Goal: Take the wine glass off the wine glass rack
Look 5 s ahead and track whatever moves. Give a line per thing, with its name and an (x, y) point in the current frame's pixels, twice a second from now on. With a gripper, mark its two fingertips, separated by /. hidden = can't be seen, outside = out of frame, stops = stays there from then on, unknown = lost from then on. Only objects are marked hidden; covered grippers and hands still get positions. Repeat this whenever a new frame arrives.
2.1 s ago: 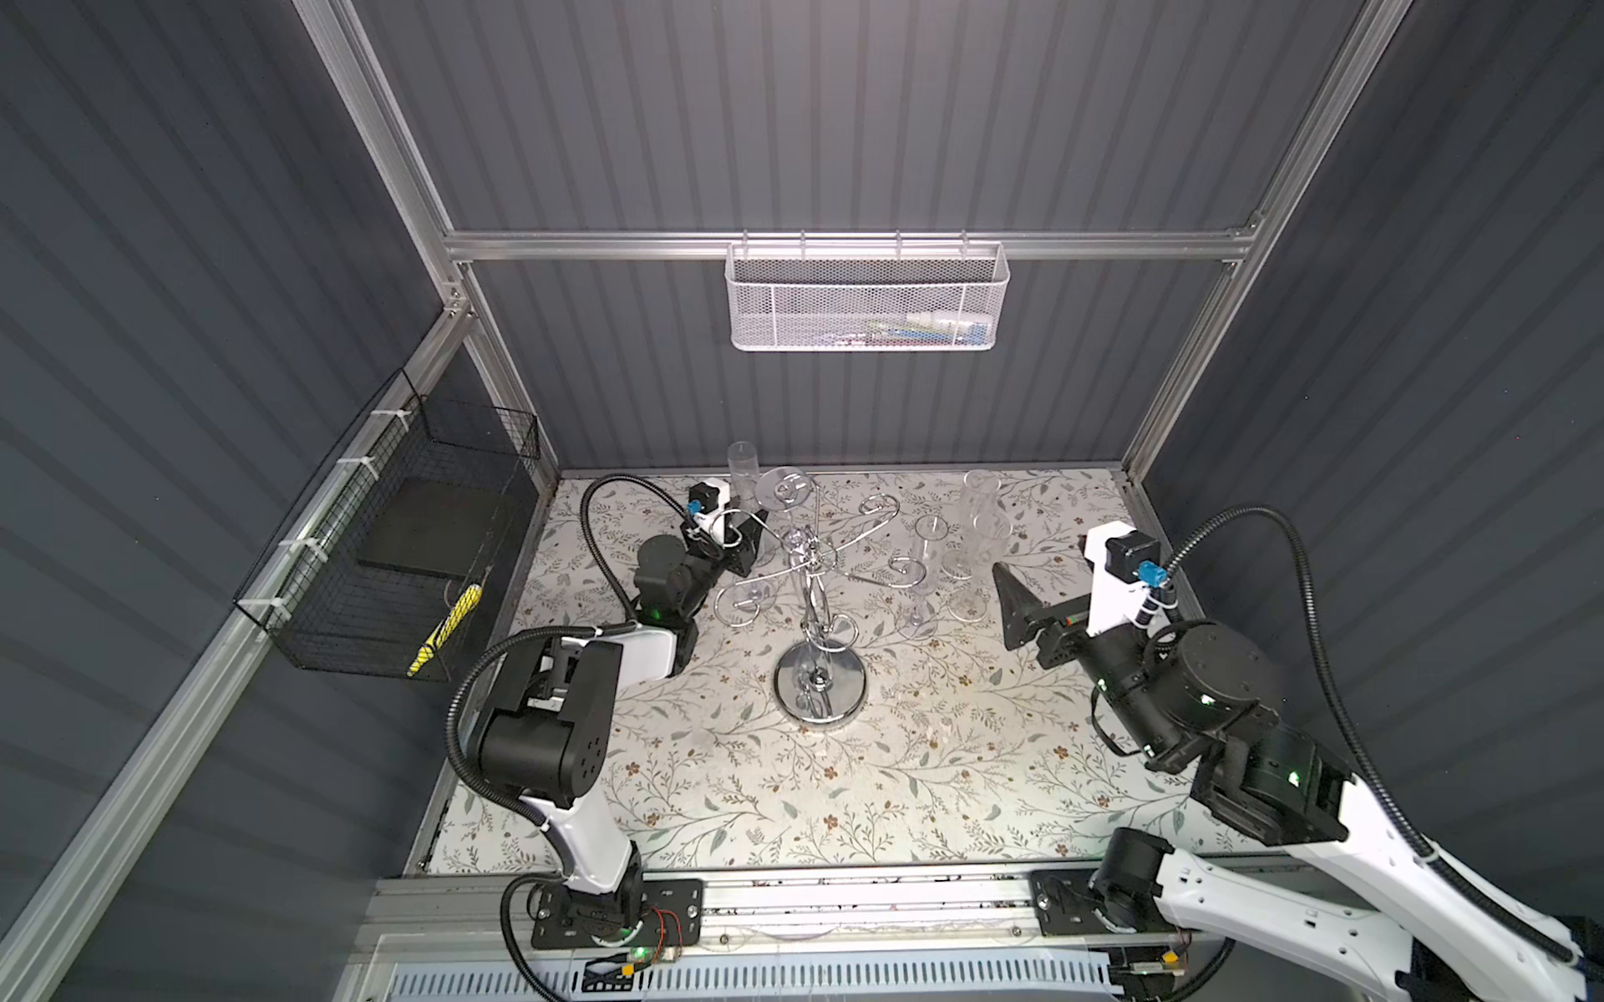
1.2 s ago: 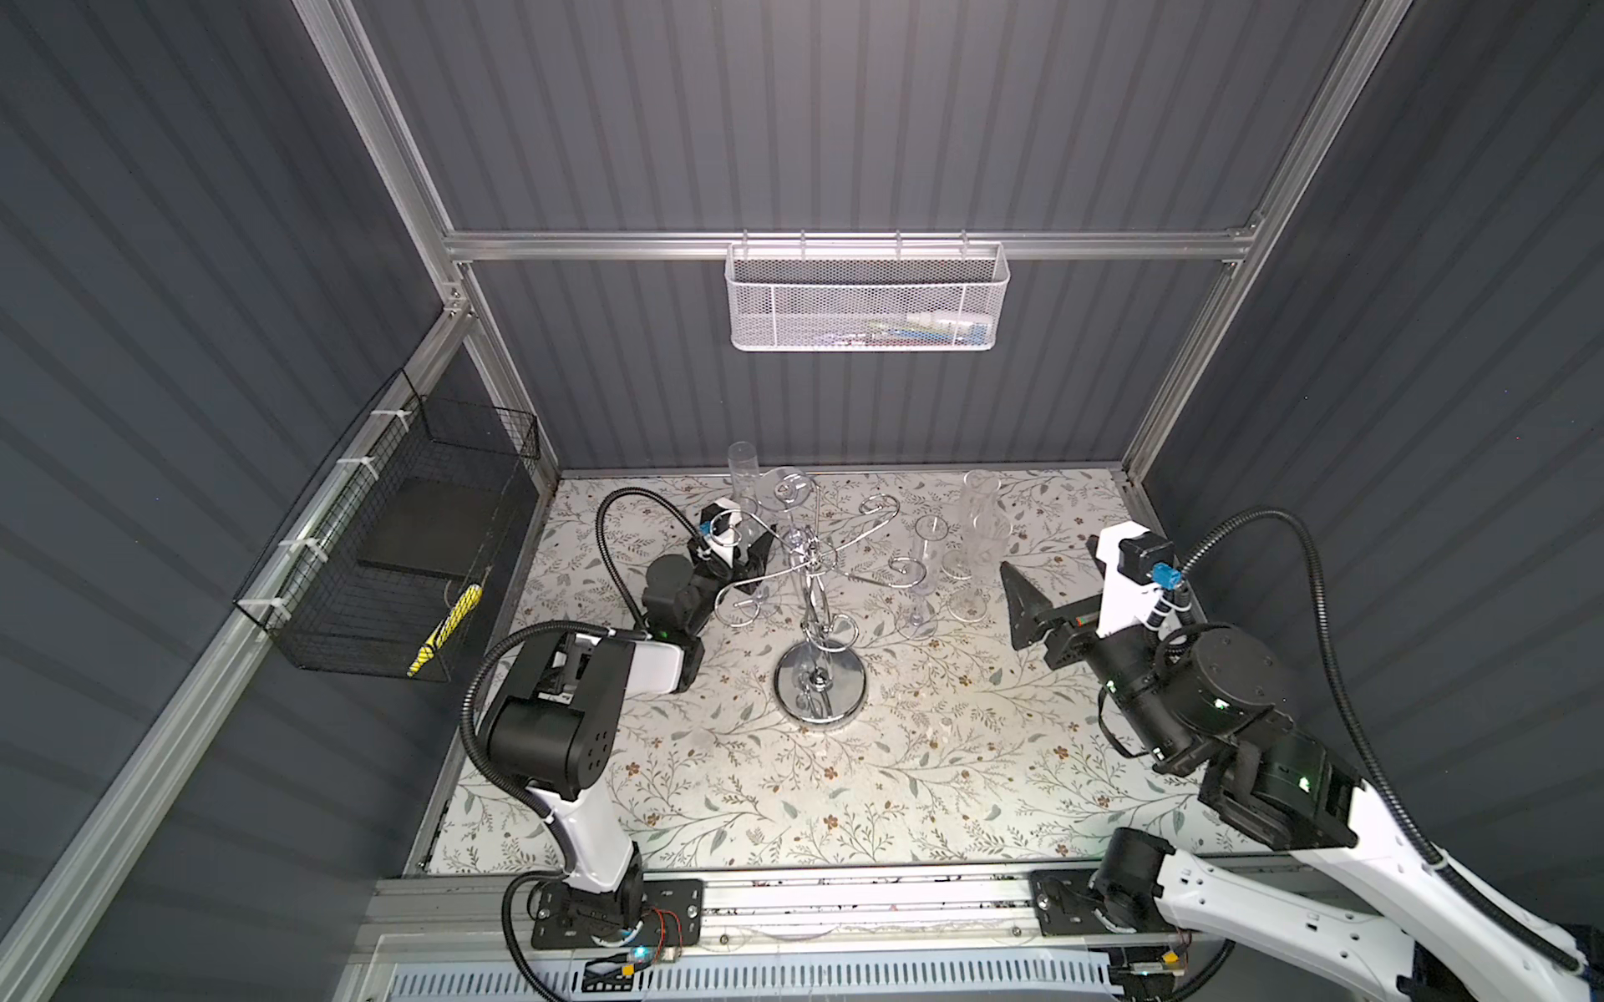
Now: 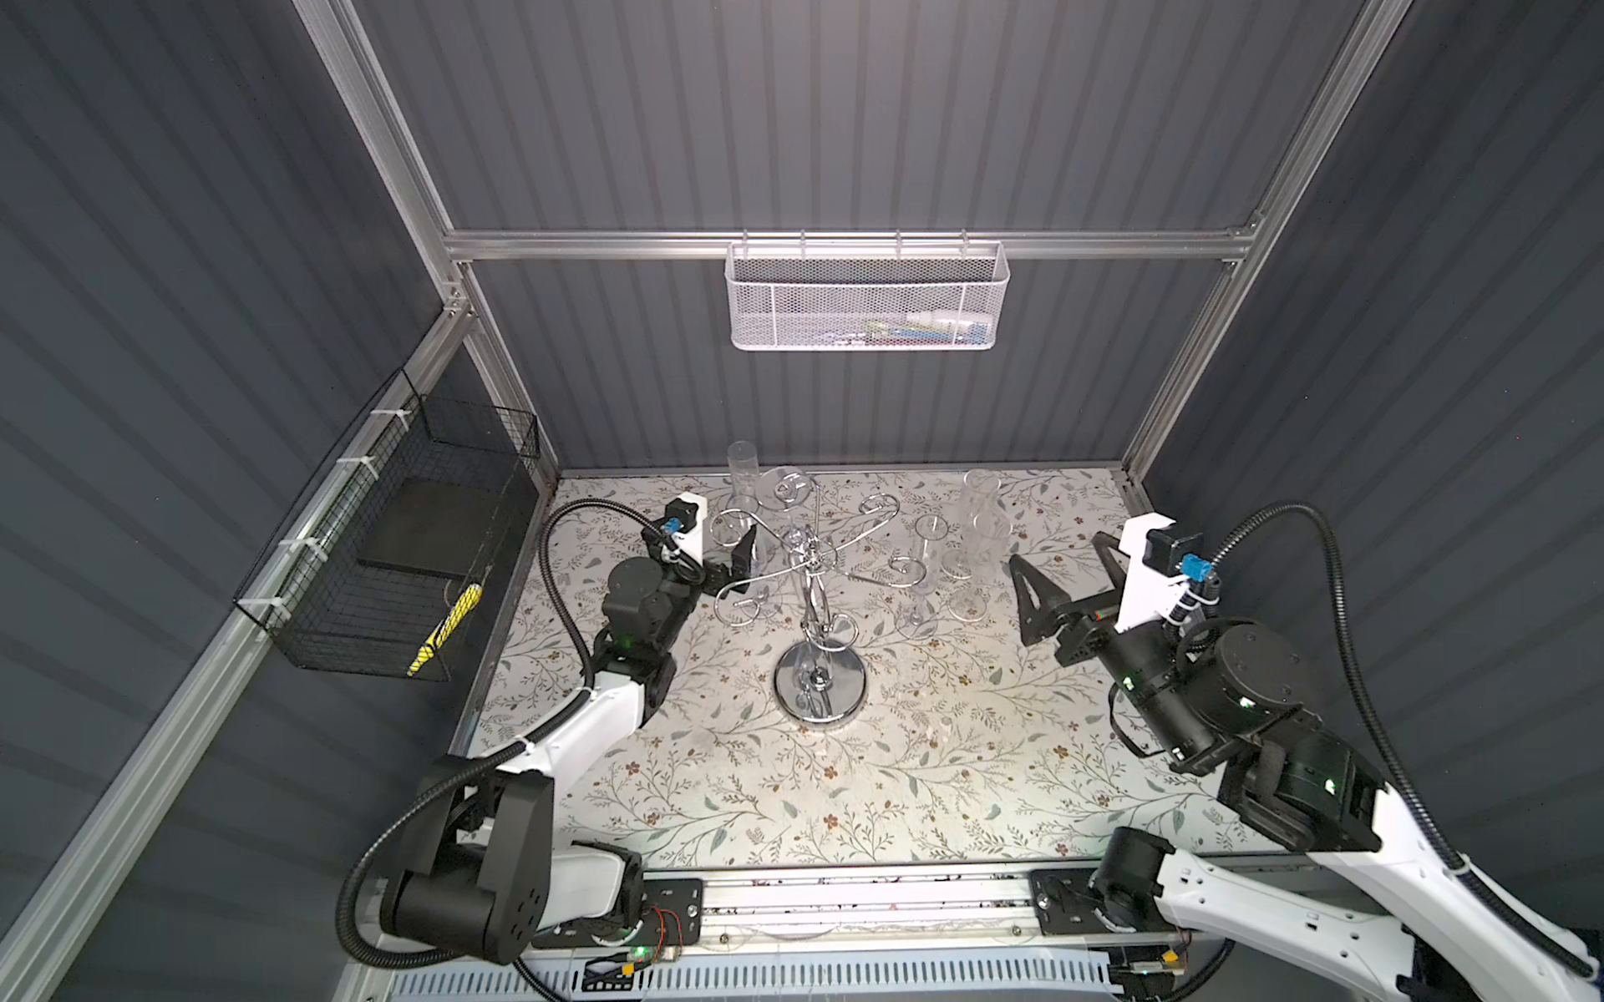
robot's left gripper: (692, 508)/(753, 528) (654, 538)/(720, 546) (609, 511)/(684, 512) (634, 431)/(708, 438) (714, 429)/(750, 423) (740, 449)/(760, 441) (745, 468)/(761, 461) (762, 482)/(774, 475) (767, 481)/(773, 477) stops
robot's right gripper: (1012, 558)/(1092, 536) (1011, 565)/(1088, 541) (1015, 570)/(1091, 546) (1019, 577)/(1093, 552) (1026, 581)/(1099, 556) stops

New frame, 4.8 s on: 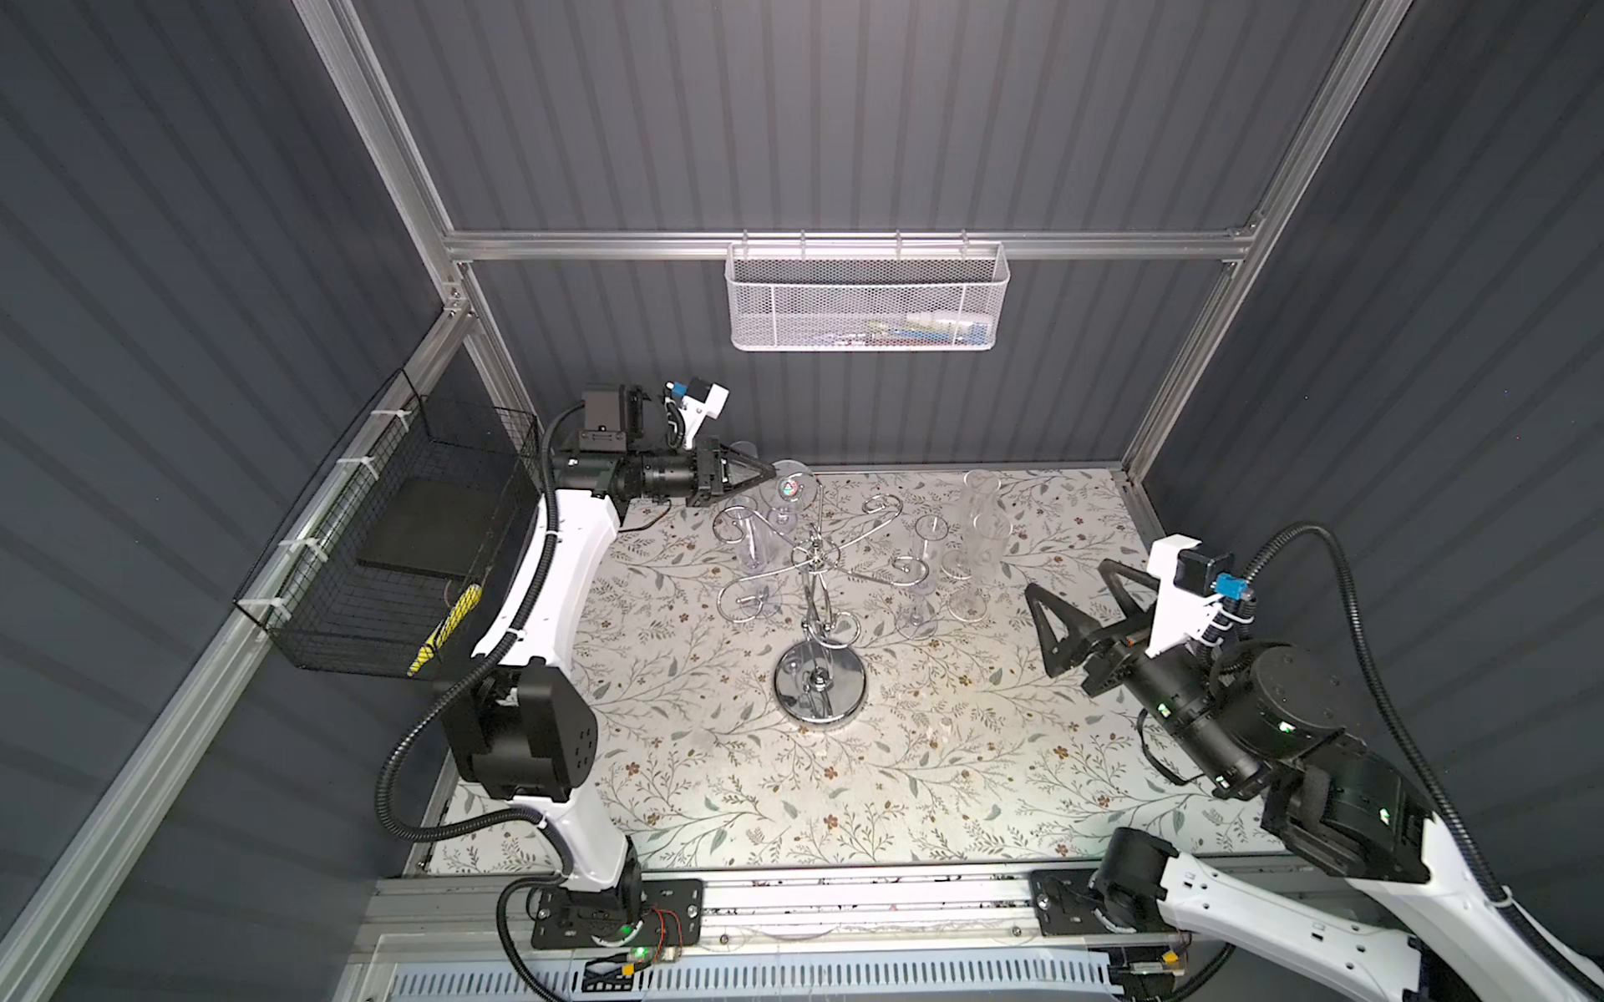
robot's left gripper: (772, 472)/(774, 471) (774, 472)/(775, 471) (775, 468)/(776, 467) (778, 461)/(778, 459) (792, 457)/(792, 456) (790, 456)/(790, 455) (793, 462)/(793, 461) (808, 467)/(809, 465) (802, 471)/(802, 470) (795, 480)/(795, 478) (782, 482)/(782, 481)

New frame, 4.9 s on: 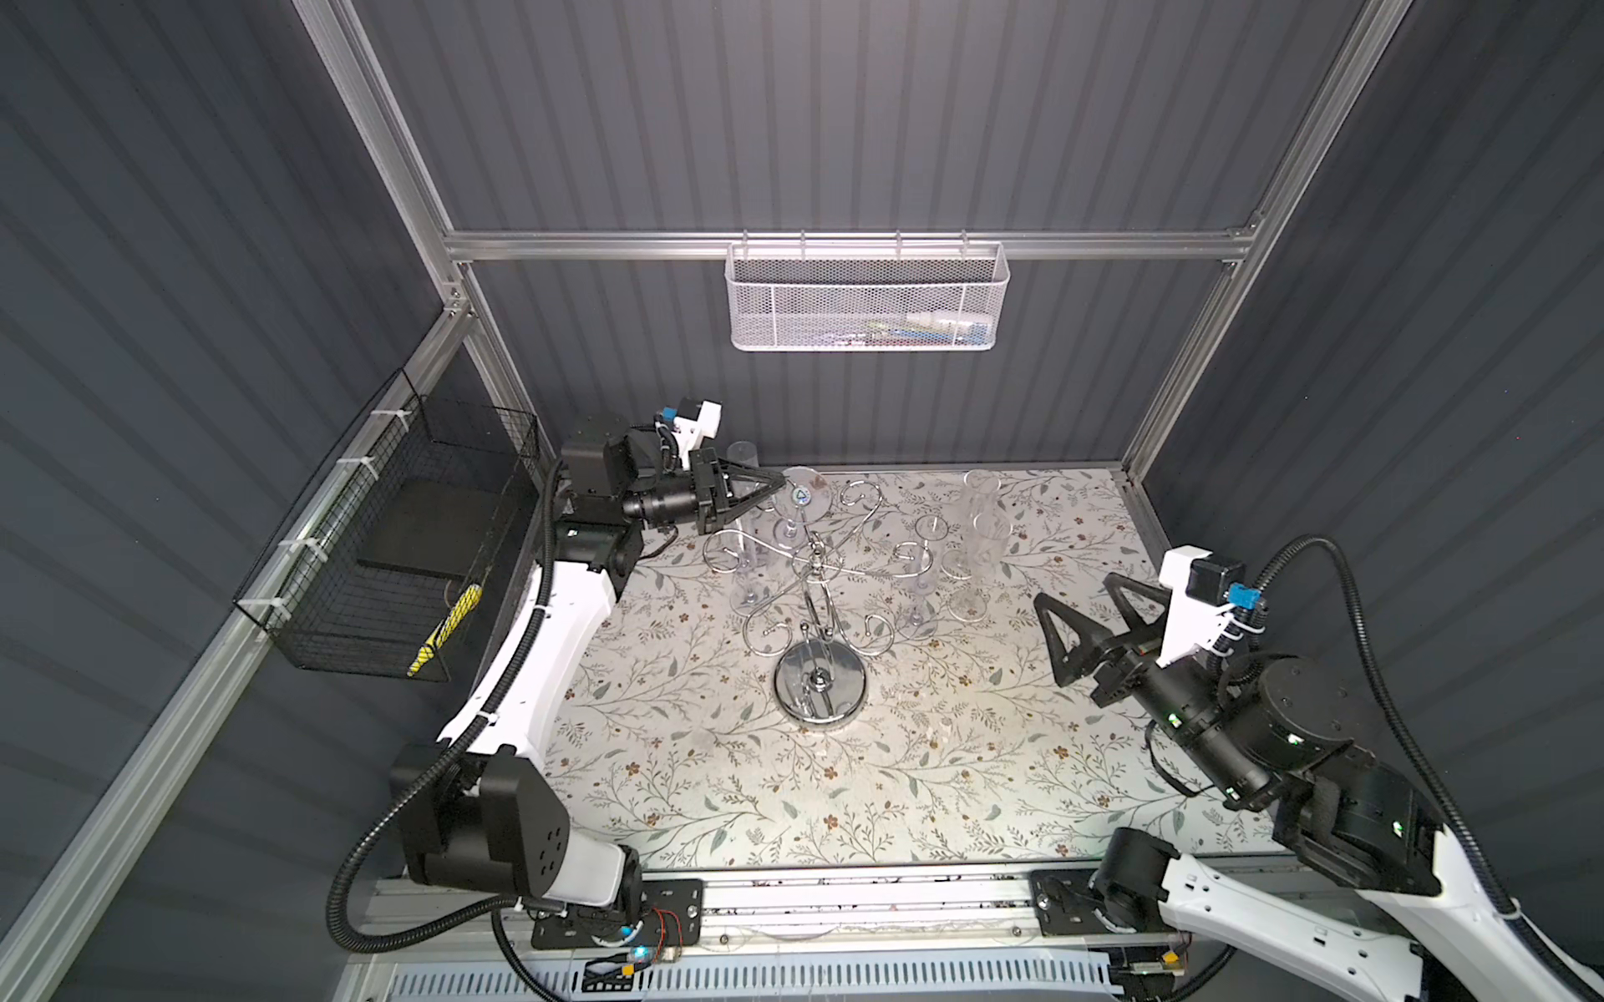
clear wine glass: (789, 529) (785, 534) (780, 540) (769, 540) (757, 540) (744, 535) (720, 486) (747, 438) (832, 430) (909, 437) (946, 453)
robot's left gripper: (783, 482)/(783, 480) (777, 481)/(778, 480) (768, 489)/(769, 488) (758, 491)/(759, 489) (744, 495)/(744, 493) (719, 500)/(720, 498) (691, 443)/(692, 442) (749, 428)/(751, 429) (818, 447)/(820, 450) (937, 532)/(938, 537) (961, 566)/(961, 571)
robot's right gripper: (1037, 596)/(1104, 576) (1036, 599)/(1103, 579) (1036, 599)/(1103, 580) (1037, 600)/(1103, 580) (1036, 604)/(1103, 584) (1042, 604)/(1109, 583) (1021, 576)/(1084, 548) (1001, 511)/(1042, 484) (987, 472)/(995, 482) (973, 472)/(967, 498) (967, 504)/(961, 522)

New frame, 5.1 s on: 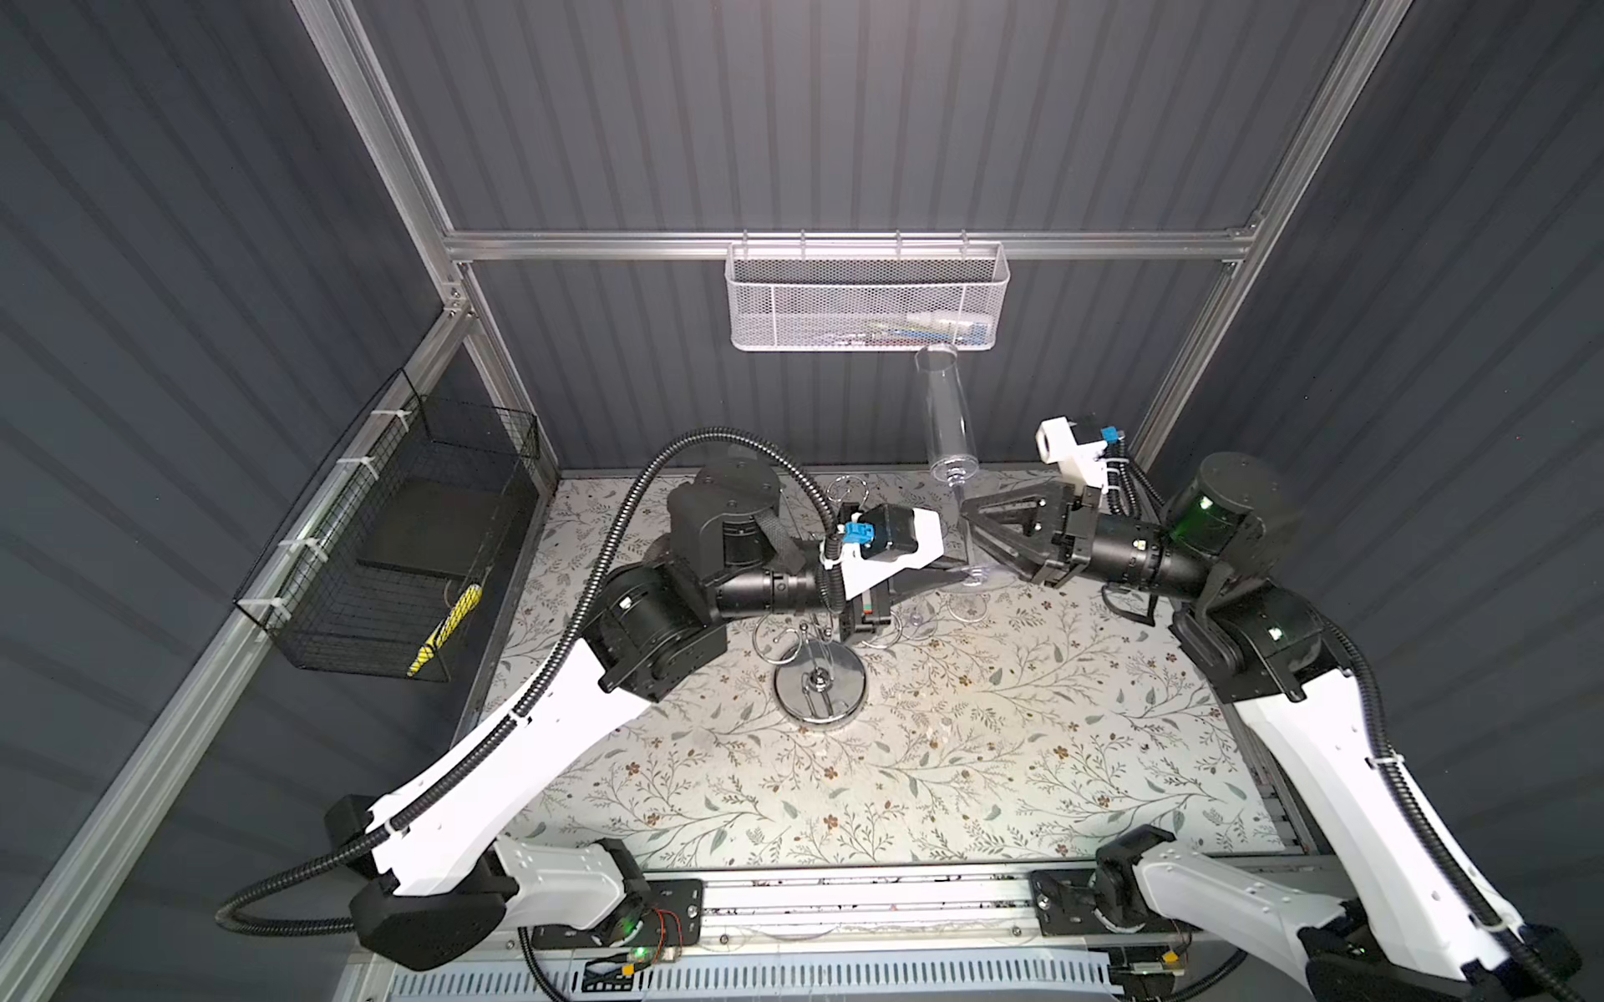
clear wine glass: (952, 456) (954, 458) (966, 454) (1011, 491) (1004, 530) (978, 546) (972, 546) (969, 550) (946, 534) (875, 468) (778, 423)
robot's left gripper: (964, 570)/(965, 575) (969, 577)/(970, 582) (960, 550)/(969, 604) (893, 486)/(947, 568) (951, 502)/(1002, 545) (966, 481)/(999, 504) (965, 476)/(991, 491) (962, 481)/(982, 492) (957, 479)/(977, 489) (881, 392)/(912, 411) (764, 365)/(810, 389)
robot's right gripper: (963, 509)/(959, 525) (955, 519)/(954, 524) (957, 522)/(956, 525) (1023, 558)/(1026, 556) (999, 607)/(1003, 602) (986, 610)/(991, 605) (982, 613)/(987, 607) (979, 616)/(984, 611) (961, 638)/(1010, 584) (1024, 614)/(1085, 561) (1017, 615)/(1078, 563)

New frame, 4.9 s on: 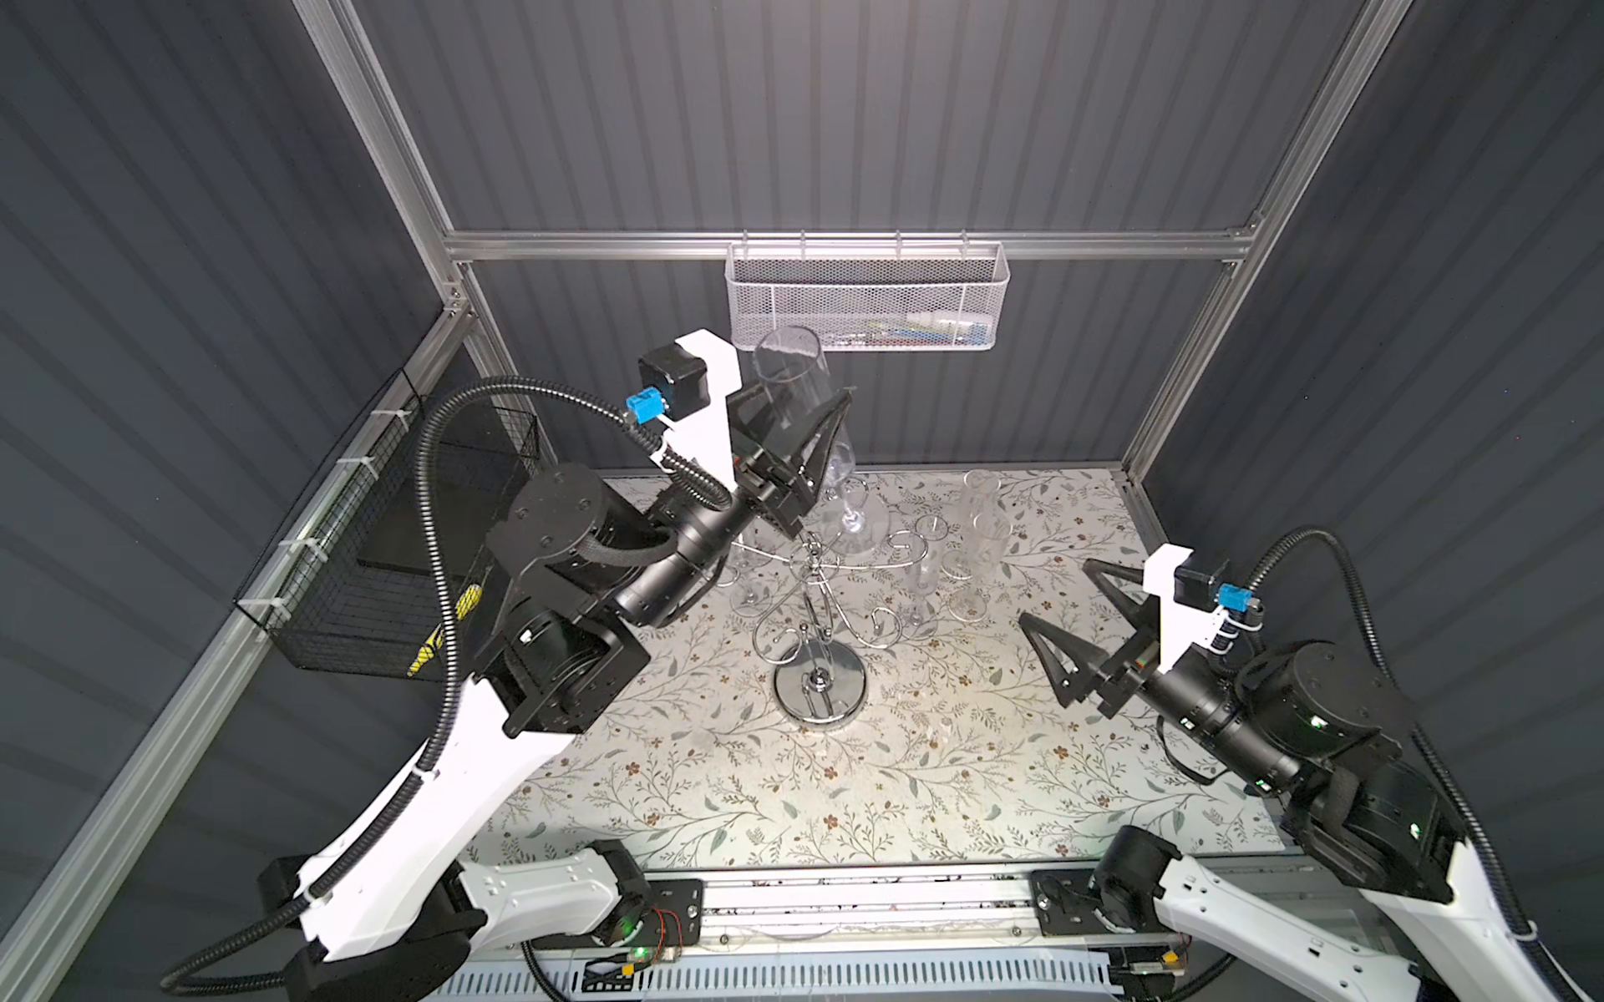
clear wine glass: (815, 426) (679, 413) (644, 413) (640, 439) (652, 466) (668, 491) (689, 506) stops
robot's left gripper: (802, 370)/(844, 394) (644, 355)/(702, 373) (626, 372)/(682, 386) (619, 377)/(662, 383) (633, 460)/(668, 463) (650, 453)/(681, 455) (668, 472)/(695, 473) (682, 468)/(708, 470) stops
robot's right gripper: (1021, 615)/(1082, 563) (1003, 614)/(1064, 562) (990, 617)/(1049, 565) (1002, 626)/(1061, 572) (1010, 632)/(1070, 580) (1008, 605)/(1080, 563) (1035, 553)/(1121, 525) (1045, 539)/(1132, 515) stops

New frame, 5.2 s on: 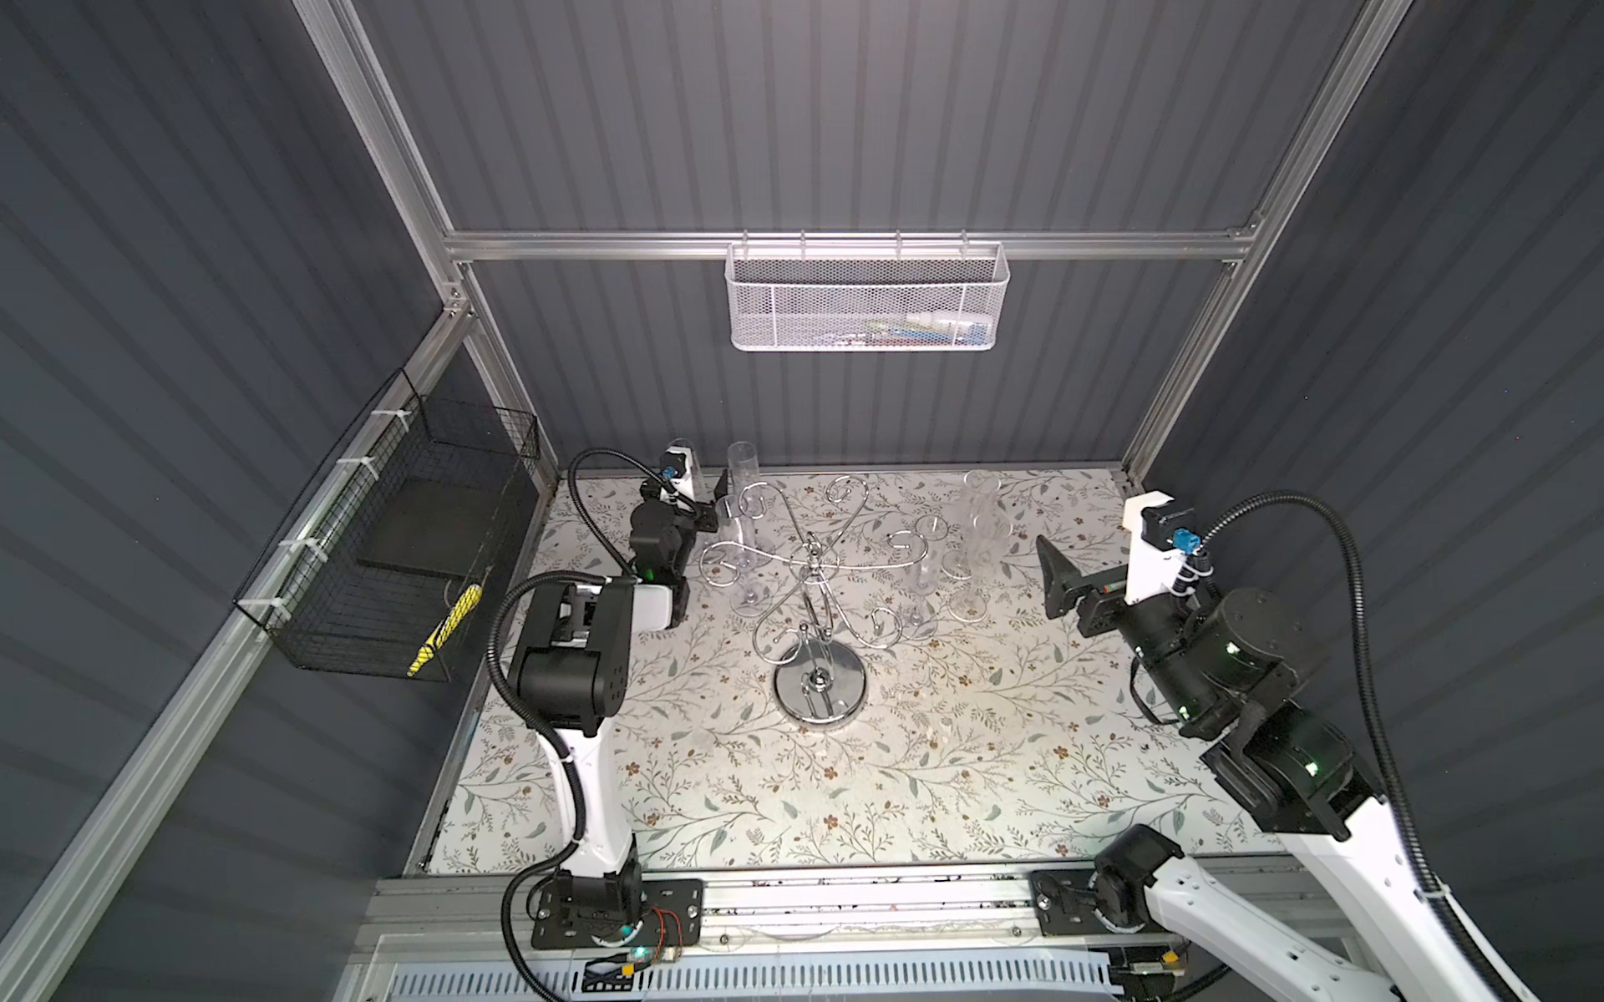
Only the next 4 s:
robot's left gripper: (672, 465)/(723, 470) (654, 463)/(713, 468) (645, 461)/(706, 467) (607, 440)/(676, 445) (559, 502)/(638, 499) (598, 630)/(662, 622) (625, 614)/(683, 610) stops
robot's right gripper: (1039, 538)/(1125, 513) (1036, 539)/(1120, 513) (1036, 542)/(1120, 515) (1054, 539)/(1139, 510) (1051, 546)/(1138, 531) (1053, 634)/(1120, 644) (1052, 602)/(1113, 613) (1049, 589)/(1111, 598) (1049, 589)/(1110, 599)

